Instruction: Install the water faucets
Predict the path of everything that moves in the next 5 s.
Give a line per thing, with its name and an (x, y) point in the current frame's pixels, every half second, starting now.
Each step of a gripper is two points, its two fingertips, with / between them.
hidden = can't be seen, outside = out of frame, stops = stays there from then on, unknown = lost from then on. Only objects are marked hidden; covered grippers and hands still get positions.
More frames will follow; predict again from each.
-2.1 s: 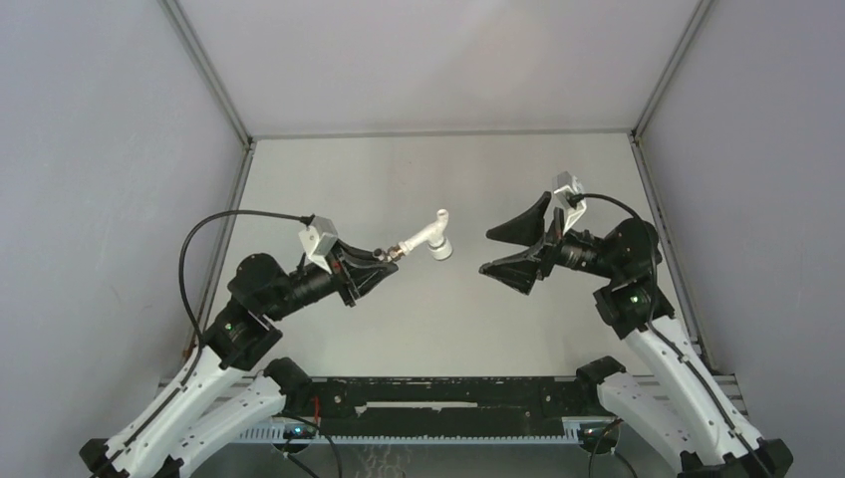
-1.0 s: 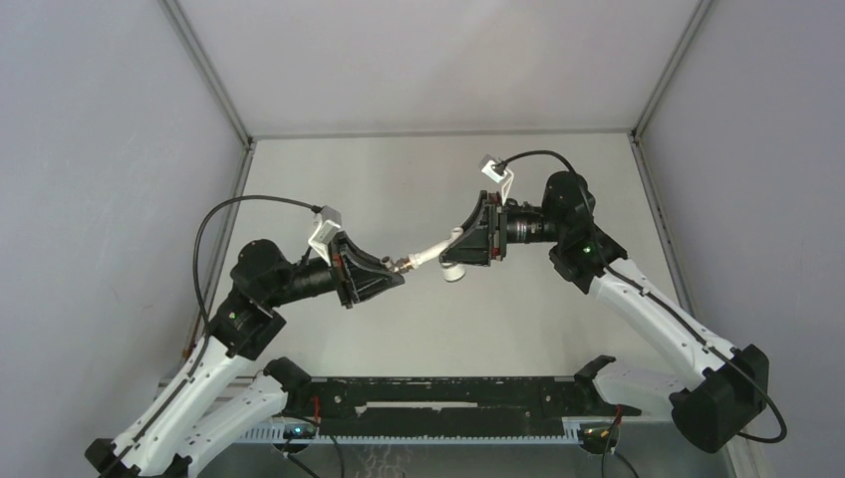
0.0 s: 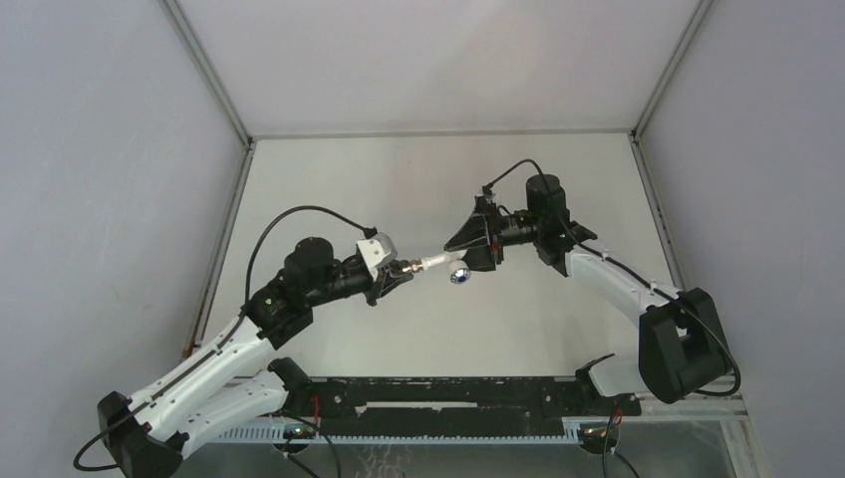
metal tee fitting: (407, 267) (405, 260) (406, 263) (410, 267) (411, 268) (412, 264) (410, 263) (408, 264) (410, 268) (416, 277) (418, 281)
robot's left gripper: (409, 268)/(411, 272) (406, 264)/(408, 267) (407, 269)/(409, 272) (410, 272)/(412, 275) (412, 273)/(414, 277) (414, 269)/(416, 272) (414, 268)/(416, 271) (407, 266)/(409, 270) (411, 282)/(413, 285) (418, 284)/(419, 287) (422, 291)/(422, 293)
robot's right gripper: (444, 249)/(449, 266) (447, 262)/(453, 281) (451, 260)/(456, 277) (461, 273)/(470, 280) (447, 272)/(454, 274) (441, 278)/(445, 281) (439, 281)/(442, 286) (439, 263)/(444, 282) (445, 261)/(448, 275) (472, 258)/(484, 250) (459, 277)/(472, 260)

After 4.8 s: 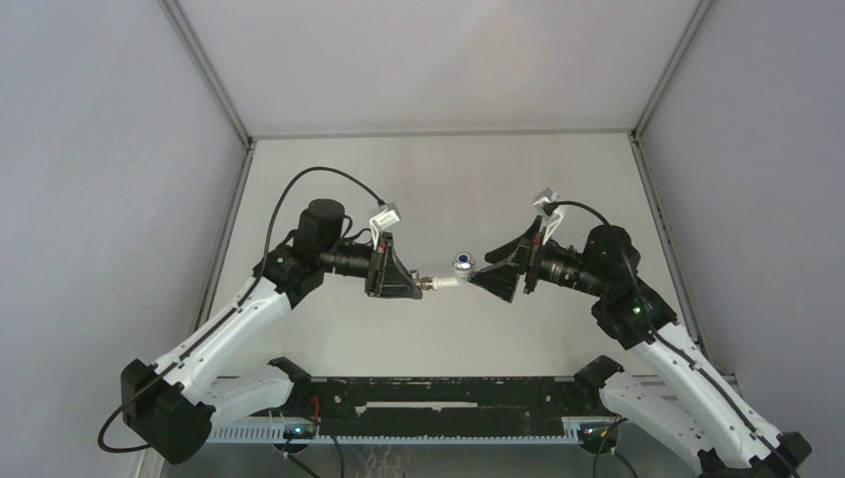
white plastic faucet: (456, 275) (453, 268) (442, 257) (452, 263) (456, 265) (453, 250) (449, 237) (451, 258) (452, 263) (452, 267) (452, 257)
metal tee fitting: (420, 283) (415, 277) (404, 265) (410, 267) (412, 267) (410, 251) (407, 241) (413, 255) (412, 260) (411, 264) (411, 256)
robot's left gripper: (421, 290)/(422, 292) (417, 283)/(418, 286) (404, 269)/(406, 272) (415, 278)/(416, 280) (416, 278)/(416, 280) (413, 261)/(415, 263) (411, 248)/(413, 250) (413, 265)/(415, 266) (414, 278)/(416, 280) (411, 274)/(413, 275) (413, 264)/(414, 265)
robot's right gripper: (469, 275)/(484, 256) (454, 265)/(457, 264) (466, 259)/(477, 272) (477, 282)/(491, 250) (456, 283)/(462, 244) (449, 278)/(448, 258) (444, 278)/(440, 271) (432, 238)/(436, 229) (467, 279)/(488, 244) (464, 284)/(473, 265) (448, 299)/(449, 278)

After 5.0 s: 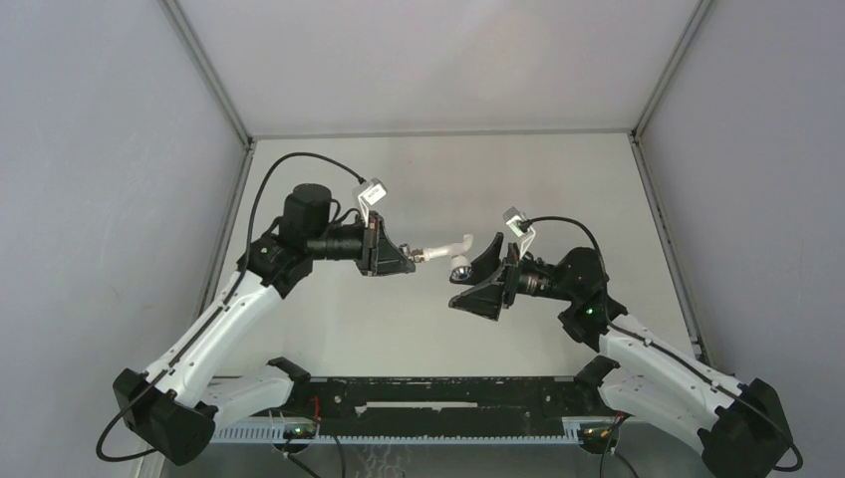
white plastic faucet: (452, 256) (453, 266) (454, 275) (453, 282) (457, 283) (462, 283) (463, 289) (460, 294) (459, 295) (457, 280) (450, 262)
metal tee fitting: (411, 255) (415, 265) (416, 275) (415, 285) (418, 282) (423, 282) (423, 285) (421, 288) (421, 288) (417, 273) (410, 264)
robot's left gripper: (413, 264)/(414, 265) (417, 275)/(418, 277) (419, 285)/(419, 287) (415, 295)/(416, 297) (414, 284)/(415, 287) (425, 290)/(426, 292) (424, 295)/(425, 296) (422, 299)/(422, 301) (422, 297)/(422, 300) (420, 283)/(421, 285) (410, 270)/(412, 273)
robot's right gripper: (449, 300)/(449, 278) (440, 234)/(447, 222) (479, 283)/(490, 247) (456, 291)/(457, 279) (447, 268)/(449, 270) (484, 274)/(499, 251) (461, 322)/(466, 278) (454, 295)/(456, 287) (447, 311)/(452, 288) (445, 294)/(447, 290) (442, 289)/(445, 298)

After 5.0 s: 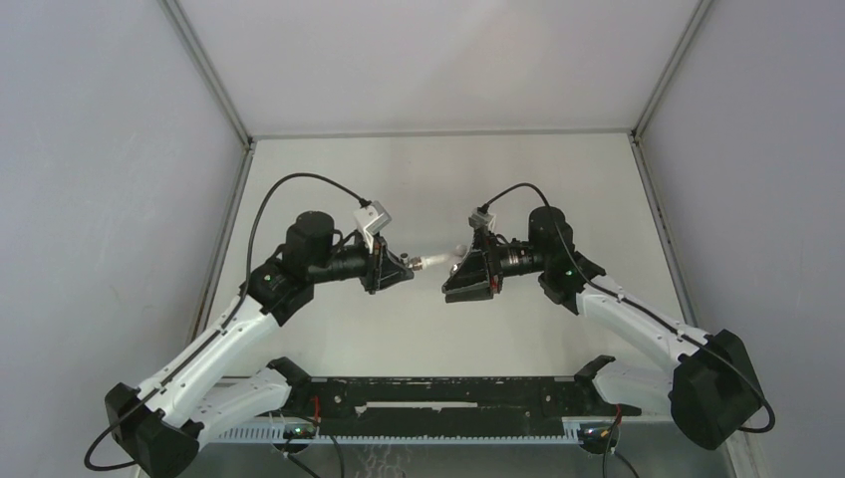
white plastic faucet: (449, 260) (452, 265) (455, 274) (455, 274) (453, 271) (453, 278) (451, 281) (449, 284) (448, 284) (452, 268) (456, 251)
metal tee fitting: (409, 263) (415, 272) (419, 279) (419, 279) (413, 273) (415, 280) (415, 290) (415, 300) (415, 306) (418, 284) (421, 262)
robot's left gripper: (411, 269)/(412, 272) (416, 278)/(418, 281) (418, 286)/(420, 289) (420, 286)/(421, 289) (415, 281)/(416, 284) (415, 287)/(415, 289) (415, 288)/(416, 290) (417, 280)/(418, 287) (414, 266)/(420, 277) (387, 245)/(402, 257) (410, 251)/(416, 259)
robot's right gripper: (442, 289)/(445, 298) (445, 264)/(447, 269) (449, 245)/(458, 249) (478, 263)/(488, 253) (471, 302)/(485, 268) (448, 282)/(462, 252) (448, 269)/(457, 252) (446, 272)/(455, 255) (443, 275)/(452, 257) (450, 258)/(463, 243) (452, 247)/(466, 234)

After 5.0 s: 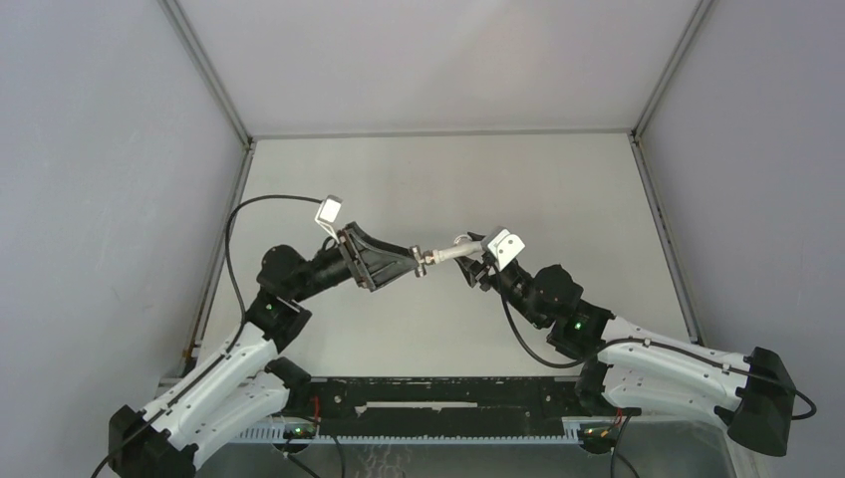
white plastic faucet: (457, 250) (457, 251) (457, 250) (441, 255) (433, 262) (443, 263) (447, 257) (445, 259) (439, 268) (438, 264) (447, 247)
metal tee fitting: (421, 260) (421, 261) (421, 261) (406, 258) (400, 259) (404, 255) (407, 251) (405, 253) (400, 260) (404, 248) (418, 233)
robot's left gripper: (412, 252)/(417, 260) (425, 254)/(427, 257) (428, 255)/(428, 255) (417, 252)/(418, 254) (406, 252)/(408, 253) (411, 250)/(412, 249) (414, 245)/(414, 244) (412, 247)/(413, 246) (405, 256)/(408, 256) (408, 243)/(410, 243) (415, 234)/(417, 232)
robot's right gripper: (451, 248)/(465, 234) (450, 249)/(464, 236) (450, 251)/(464, 238) (438, 271)/(449, 261) (448, 294)/(460, 280) (466, 278)/(479, 252) (452, 276)/(454, 250) (444, 257)/(443, 253) (436, 258)/(435, 265) (460, 254)/(468, 262) (474, 247)/(485, 241)

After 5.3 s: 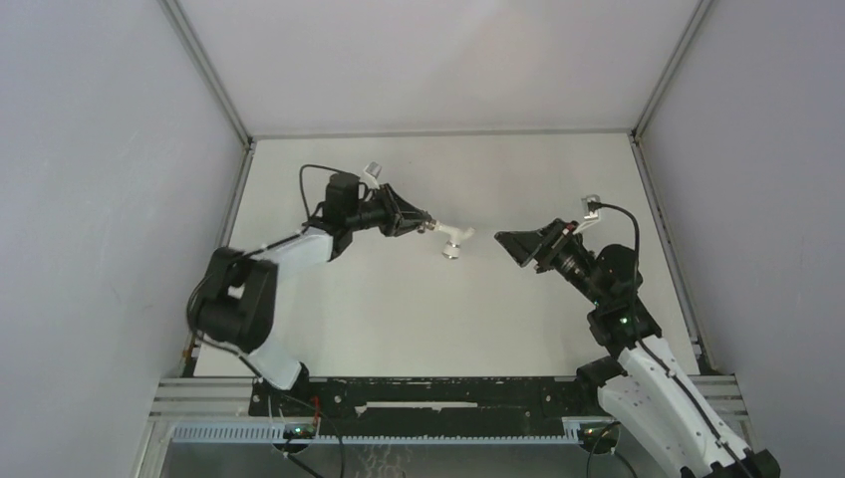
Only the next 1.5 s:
white plastic faucet: (453, 238) (464, 216) (469, 206) (471, 203)
metal tee fitting: (426, 224) (443, 204) (448, 195) (449, 193)
robot's left gripper: (428, 220)/(430, 217) (444, 198)/(446, 193) (421, 191)/(440, 171) (340, 190)/(374, 175)
robot's right gripper: (497, 233)/(512, 234) (515, 244)/(533, 246) (525, 237)/(550, 244) (533, 212)/(568, 222)

